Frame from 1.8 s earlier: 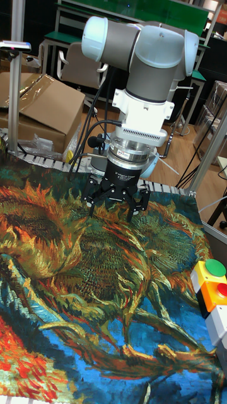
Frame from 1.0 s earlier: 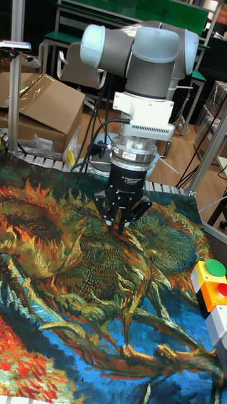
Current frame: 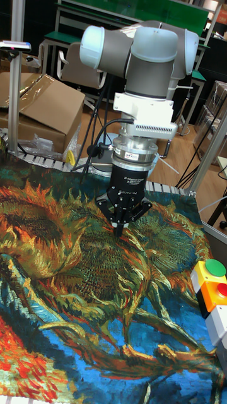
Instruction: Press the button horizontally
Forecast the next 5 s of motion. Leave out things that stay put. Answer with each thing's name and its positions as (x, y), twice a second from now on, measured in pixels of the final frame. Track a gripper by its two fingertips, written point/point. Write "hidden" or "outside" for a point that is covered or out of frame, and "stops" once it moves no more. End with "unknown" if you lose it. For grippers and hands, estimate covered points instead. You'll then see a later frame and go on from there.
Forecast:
black two-finger gripper: (117, 236)/(120, 236) (103, 232)/(106, 233) (88, 230)/(91, 231) (73, 230)/(76, 230) (57, 228)/(60, 228) (39, 225)/(42, 226) (30, 226)/(33, 226) (30, 238)/(34, 238) (31, 249)/(34, 250) (24, 255)/(27, 255) (15, 254)/(18, 255)

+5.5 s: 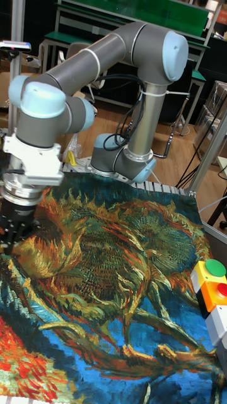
black two-finger gripper: (6, 254)/(9, 254) (2, 251)/(5, 251) (0, 252)/(3, 252) (0, 254)/(1, 254) outside outside outside outside outside outside outside

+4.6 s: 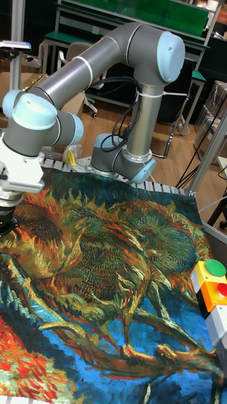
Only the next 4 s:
black two-finger gripper: outside outside outside outside outside (15, 241)/(18, 241) (39, 246)/(42, 247) (60, 251)/(63, 251) (88, 256)/(91, 256)

